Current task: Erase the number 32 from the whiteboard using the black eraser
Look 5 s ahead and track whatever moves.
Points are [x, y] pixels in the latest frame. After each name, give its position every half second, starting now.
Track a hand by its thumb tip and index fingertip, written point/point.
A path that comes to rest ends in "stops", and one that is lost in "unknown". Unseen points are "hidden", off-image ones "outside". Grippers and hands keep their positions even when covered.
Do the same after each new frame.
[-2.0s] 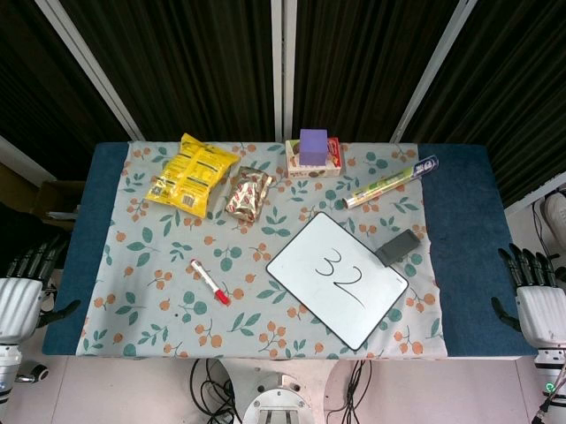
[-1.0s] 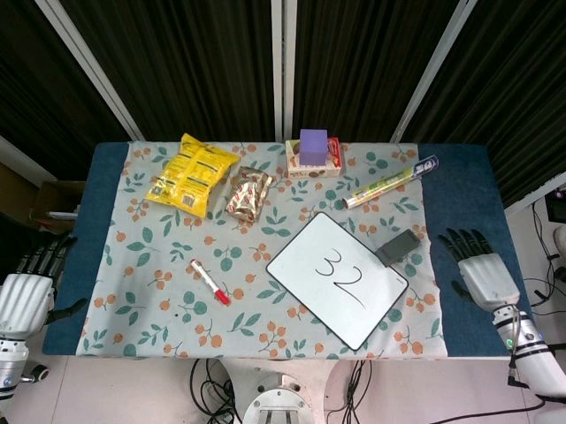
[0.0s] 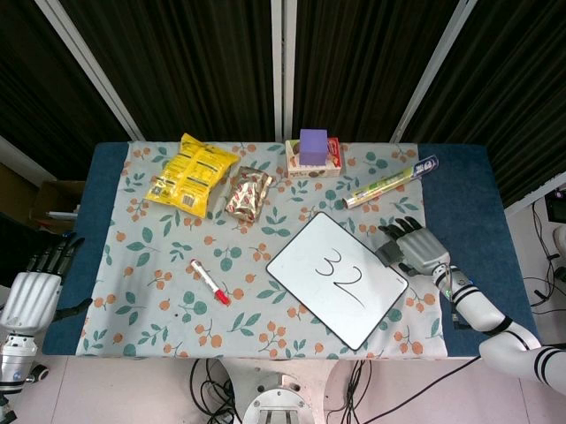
black eraser: [397, 247] [397, 247] [397, 247] [399, 248] [400, 249] [399, 249] [398, 250] [383, 255] [362, 282] [362, 299] [366, 306]
left robot hand: [92, 300]/[84, 238] [94, 299]/[88, 238] [97, 300]/[91, 238] [99, 300]/[94, 238] [102, 300]/[96, 239] [102, 300]/[97, 239] [102, 301]/[98, 240] [101, 301]/[97, 240] [96, 303]/[89, 241] stops
right robot hand: [399, 264]/[378, 227] [398, 262]/[382, 235] [398, 262]/[383, 238] [398, 262]/[385, 240] [398, 261]/[386, 242] [397, 261]/[385, 242] [396, 261]/[383, 242] [385, 267]/[371, 248] [366, 292]/[348, 275] [368, 308]/[348, 292] [372, 316]/[352, 299]
human hand: outside outside outside outside outside outside outside outside outside [17, 229]/[25, 230] [36, 207]/[44, 209]

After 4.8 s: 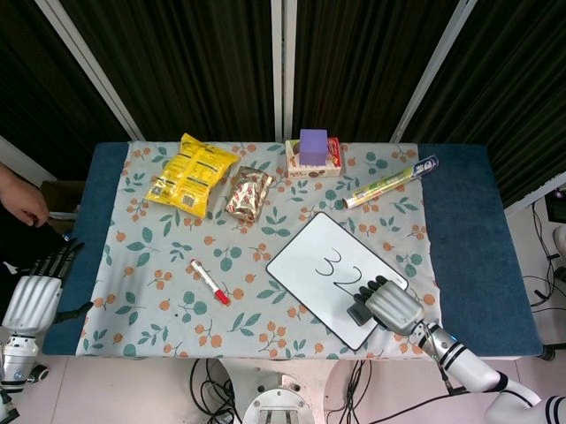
black eraser: [368, 306] [364, 306] [347, 290] [328, 275] [318, 260] [321, 245] [324, 239] [338, 251] [351, 267] [362, 281] [364, 283]
right robot hand: [373, 316]/[354, 299] [370, 316]/[350, 299] [352, 301]/[332, 284] [333, 287]/[314, 269] [322, 273]/[304, 255] [323, 258]/[306, 240] [325, 253]/[309, 233] [339, 264]/[323, 245] [352, 280]/[336, 261] [365, 293]/[347, 275] [367, 295]/[349, 276]
human hand: [31, 223]/[39, 225] [44, 183]/[50, 184] outside [2, 235]/[10, 237] outside [2, 210]/[8, 213] [4, 259]/[12, 260] [3, 233]/[10, 235] stops

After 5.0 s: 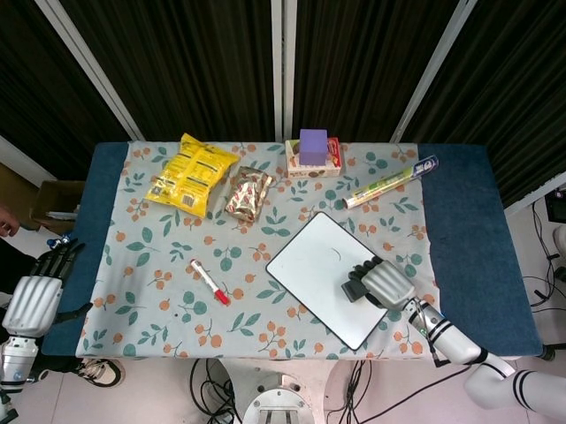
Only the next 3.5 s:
black eraser: [364, 283] [346, 263] [329, 248] [316, 251] [325, 272] [373, 267] [411, 239] [413, 233]
left robot hand: [92, 304]/[84, 243] [87, 303]/[77, 242] [83, 301]/[72, 241] [83, 301]/[73, 240] [87, 304]/[78, 243] [91, 306]/[84, 245] [94, 307]/[89, 246] [95, 307]/[90, 246]
right robot hand: [367, 295]/[349, 276] [348, 276]/[332, 258] [331, 261]/[315, 243] [319, 263]/[301, 246] [330, 284]/[310, 267] [374, 279]/[358, 260] [407, 251]/[397, 229] [407, 246]/[399, 223]

